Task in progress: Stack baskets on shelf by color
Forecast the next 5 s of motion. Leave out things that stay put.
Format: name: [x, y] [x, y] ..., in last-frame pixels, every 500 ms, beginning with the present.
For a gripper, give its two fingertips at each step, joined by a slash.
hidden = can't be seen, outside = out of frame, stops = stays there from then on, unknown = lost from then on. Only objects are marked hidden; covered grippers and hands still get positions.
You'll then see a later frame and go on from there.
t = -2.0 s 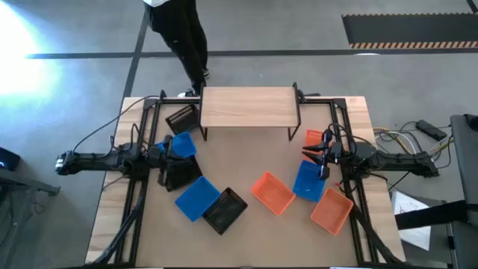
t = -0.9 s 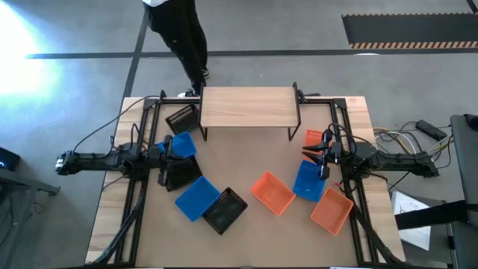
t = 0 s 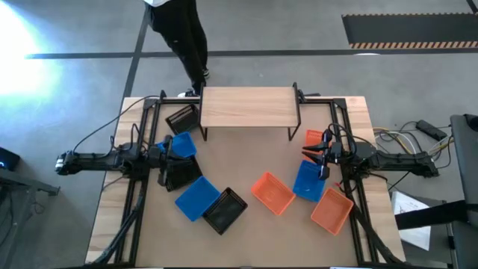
robot's right gripper: [301, 153]/[301, 150] [301, 153]/[301, 150] [301, 153]/[301, 150] [302, 150]/[302, 148] [305, 144]/[305, 141] [306, 143]/[306, 140] [298, 151]/[298, 148] [289, 161]/[289, 158] [283, 184]/[283, 178] [284, 205]/[281, 196] [286, 211]/[282, 202]

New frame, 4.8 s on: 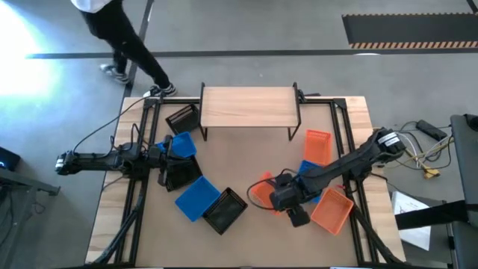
orange plastic basket: [272, 194] [272, 185] [274, 165] [283, 103] stops
robot's right gripper: [286, 212]/[282, 202] [282, 203]/[280, 197] [277, 187]/[277, 187] [281, 121]/[281, 121] [284, 118]/[284, 118] [287, 116]/[287, 116] [289, 117]/[291, 110] [286, 135]/[287, 129] [282, 171]/[282, 165] [282, 172]/[282, 166] [284, 175]/[284, 169]

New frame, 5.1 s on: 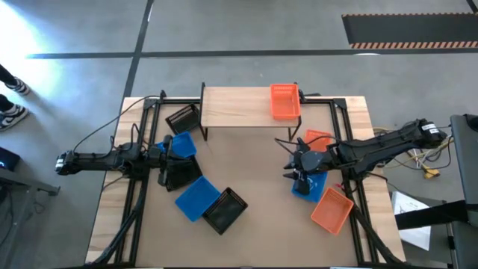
black plastic basket: [225, 211] [225, 211] [225, 211] [222, 212] [217, 213] [217, 214] [231, 208] [235, 206] [235, 206] [235, 205] [238, 194]
robot's right gripper: [283, 175]/[283, 169] [284, 184]/[285, 179] [256, 208]/[254, 196] [229, 226]/[226, 215] [202, 232]/[204, 221] [201, 228]/[206, 219] [216, 226]/[220, 218] [225, 221]/[228, 214] [221, 218]/[224, 212] [222, 221]/[225, 215] [234, 215]/[234, 213]

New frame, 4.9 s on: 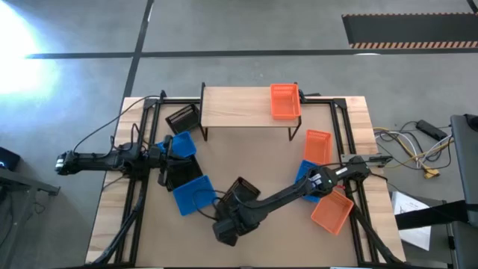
black plastic basket: [238, 200] [238, 171] [241, 135] [247, 105] [253, 102] stops
robot's left gripper: [190, 161]/[190, 161] [190, 161]/[190, 161] [190, 161]/[190, 161] [190, 161]/[190, 161] [190, 161]/[190, 161] [190, 161]/[190, 161] [190, 161]/[190, 161] [190, 161]/[190, 161] [190, 161]/[190, 161] [178, 151]/[178, 151] [188, 155]/[188, 155]
robot's right gripper: [230, 217]/[231, 214] [244, 209]/[244, 209] [247, 141]/[247, 141] [251, 119]/[251, 119] [258, 116]/[258, 116] [257, 117]/[257, 114] [248, 118]/[248, 113] [236, 168]/[235, 164] [237, 182]/[238, 179] [242, 189]/[242, 186] [248, 188]/[248, 185]

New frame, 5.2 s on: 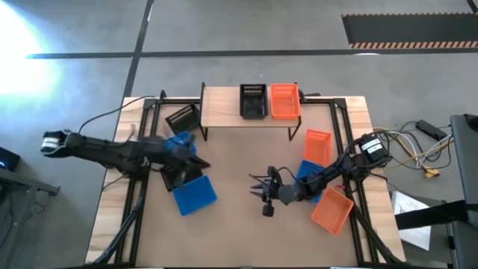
blue plastic basket: [194, 195] [194, 195] [194, 195] [206, 185] [224, 162] [216, 102] [218, 102] stops
robot's left gripper: [210, 165]/[210, 165] [208, 195]/[205, 200] [184, 207]/[176, 214] [197, 210]/[197, 210] [222, 180]/[222, 180] [223, 117]/[223, 117] [228, 119]/[228, 119] [227, 118]/[227, 118] [224, 111]/[225, 118] [220, 129]/[220, 138] [223, 172]/[221, 183]
robot's right gripper: [250, 191]/[250, 188] [251, 191]/[251, 188] [250, 191]/[251, 188] [251, 195]/[252, 191] [255, 196]/[256, 193] [253, 201]/[254, 198] [253, 201]/[254, 198] [253, 201]/[254, 198] [253, 200]/[253, 197] [255, 209]/[256, 206] [281, 229]/[282, 226]

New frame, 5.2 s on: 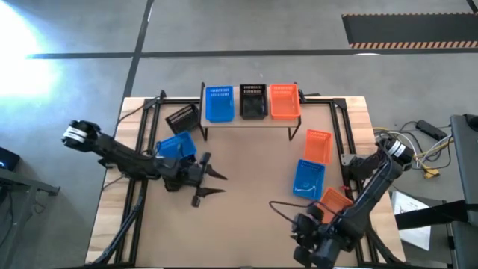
orange plastic basket: [332, 211] [332, 211] [331, 211] [329, 214] [302, 197] [273, 170] [281, 101] [284, 96] [284, 91] [285, 92] [286, 94]
robot's left gripper: [227, 179]/[225, 189] [233, 193]/[230, 202] stops
robot's right gripper: [292, 238]/[293, 235] [317, 236]/[319, 233] [319, 229]/[325, 222] [316, 234]/[318, 231] [292, 246]/[292, 245] [277, 190]/[277, 190] [283, 109]/[283, 109] [285, 111]/[285, 110] [283, 103]/[283, 103] [284, 106]/[284, 106] [285, 109]/[285, 106]

